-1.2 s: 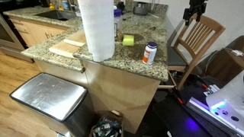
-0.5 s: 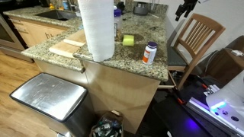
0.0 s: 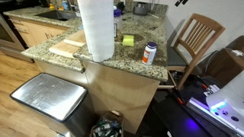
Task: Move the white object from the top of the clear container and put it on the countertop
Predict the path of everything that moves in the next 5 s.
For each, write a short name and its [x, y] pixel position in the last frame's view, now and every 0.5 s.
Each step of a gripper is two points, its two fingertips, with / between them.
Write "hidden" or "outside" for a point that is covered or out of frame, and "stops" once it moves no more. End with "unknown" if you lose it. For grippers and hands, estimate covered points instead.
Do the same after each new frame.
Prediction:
gripper: [183, 3]/[176, 6] outside outside outside outside outside outside [122, 1]/[115, 5] [119, 3]/[111, 7] [117, 6]/[110, 9] [115, 7]/[110, 10]

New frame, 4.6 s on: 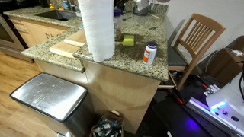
small white object: [114, 8] [114, 8] hidden hidden [147, 14] [146, 21] [143, 28] [140, 32] [140, 35] stops
gripper: [117, 6]/[110, 9] [114, 8]/[110, 10] [114, 8]/[110, 10] outside outside [151, 26]/[148, 27] [146, 28]/[143, 29] [143, 33]/[139, 34] [142, 35]/[139, 37] [145, 34]/[139, 37] [141, 28]/[134, 30]

